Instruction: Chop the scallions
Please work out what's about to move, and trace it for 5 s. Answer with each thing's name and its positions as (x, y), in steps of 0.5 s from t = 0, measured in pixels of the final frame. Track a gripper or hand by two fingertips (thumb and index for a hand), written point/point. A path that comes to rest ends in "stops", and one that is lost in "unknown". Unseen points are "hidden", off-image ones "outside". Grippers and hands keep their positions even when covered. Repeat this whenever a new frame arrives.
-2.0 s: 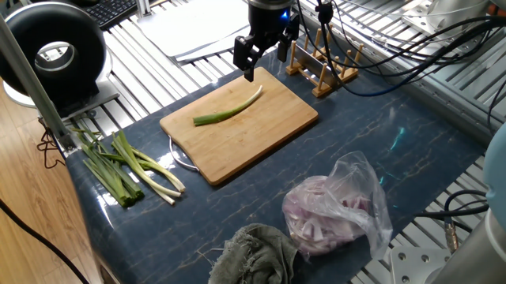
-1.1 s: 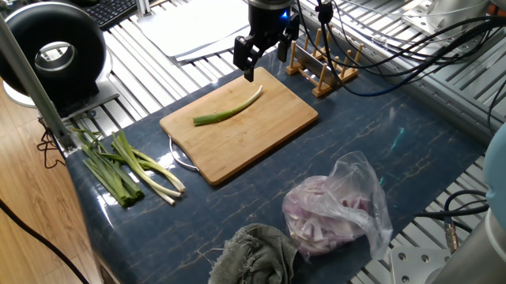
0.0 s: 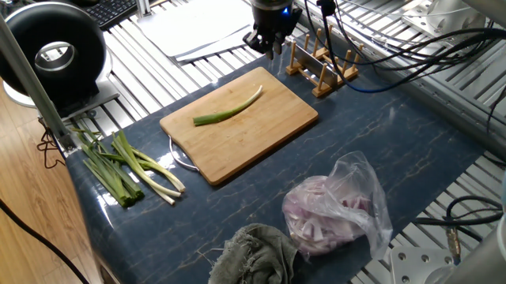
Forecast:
gripper: (271, 58)/(277, 54) (278, 46)/(278, 46) (278, 30)/(280, 29) (280, 29)/(288, 23) (287, 39)/(297, 32) (296, 46)/(305, 39) (297, 52)/(305, 46) (296, 56)/(304, 50) (298, 53)/(306, 47) (298, 53)/(305, 47) (298, 56)/(304, 51)

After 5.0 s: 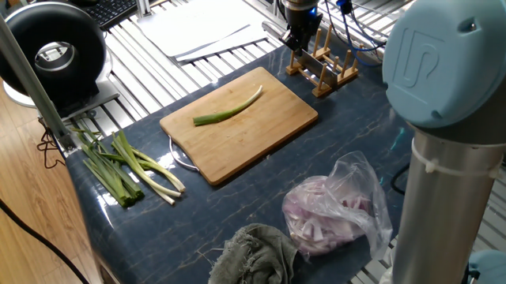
steel cleaver: (307, 60) (307, 60) (310, 60) (310, 44) (304, 27) (281, 34) (265, 42) (257, 52) (255, 60) (253, 64) (251, 69)
gripper: (298, 56)/(304, 51) (299, 58)/(305, 53) (302, 56)/(303, 56) (305, 41)/(306, 40) (294, 22)/(294, 21) (269, 23)/(269, 22) (252, 33)/(252, 33) (254, 47)/(255, 46) (249, 55)/(250, 55) (245, 59)/(246, 59) (247, 62)/(247, 62)

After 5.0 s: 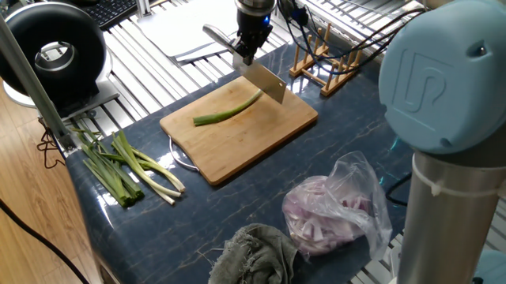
steel cleaver: (251, 69) (248, 75) (243, 79) (248, 75) (255, 69) (255, 69) (255, 72) (255, 76) stops
gripper: (247, 63)/(247, 63) (244, 68)/(245, 68) (238, 72)/(238, 71) (247, 66)/(247, 65) (251, 63)/(251, 63) (251, 62)/(252, 62) (251, 67)/(252, 67) (251, 70)/(251, 70) stops

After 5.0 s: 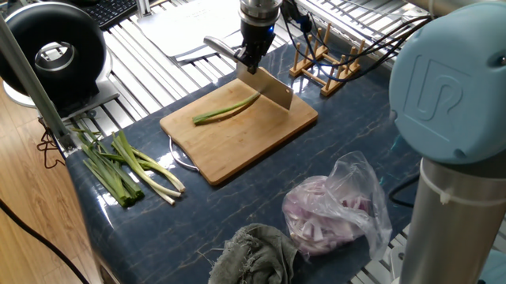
steel cleaver: (255, 77) (258, 77) (261, 79) (264, 79) (266, 79) (265, 80) (263, 81) (261, 80) (253, 77) (258, 75) (260, 79)

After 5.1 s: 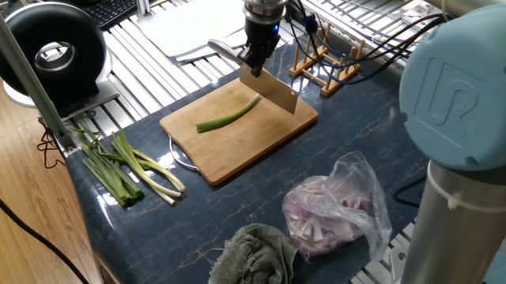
steel cleaver: (260, 80) (260, 82) (259, 84) (258, 85) (256, 84) (254, 83) (251, 82) (252, 83) stops
gripper: (255, 74)/(255, 74) (256, 76)/(256, 76) (255, 77)/(256, 77) (250, 78)/(250, 78) (242, 68)/(242, 68) (240, 68)/(240, 68) (245, 73)/(245, 73) (247, 78)/(248, 78) (248, 79)/(248, 79) (246, 81)/(247, 80) (241, 78)/(242, 78)

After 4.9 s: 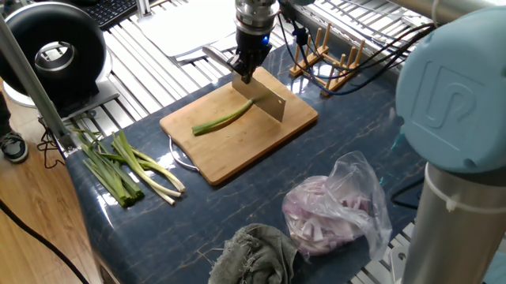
steel cleaver: (251, 87) (244, 80) (245, 76) (247, 80) (249, 86) (249, 89) (246, 90) (241, 86) stops
single scallion stalk: (224, 119) (222, 122) (222, 123) (222, 123) (222, 123) (221, 123) (218, 124) stops
clear plastic-lined container: hidden hidden hidden hidden hidden hidden (23, 167) (116, 200) (189, 228) (180, 236) (177, 237)
hand on the left: outside outside outside outside outside outside (24, 156)/(38, 166) (104, 200)/(118, 204) (162, 237)/(176, 236) (132, 239)/(145, 234) (102, 213)/(125, 207)
hand on the right: outside outside outside outside outside outside outside outside (188, 243)/(209, 261) (224, 228)/(245, 238) (309, 200)/(353, 227)
gripper: (243, 81)/(243, 80) (239, 72)/(239, 72) (238, 69)/(238, 69) (242, 71)/(243, 71) (244, 78)/(244, 78) (244, 83)/(244, 83) (242, 84)/(242, 84) (238, 84)/(239, 84) (232, 74)/(232, 74) stops

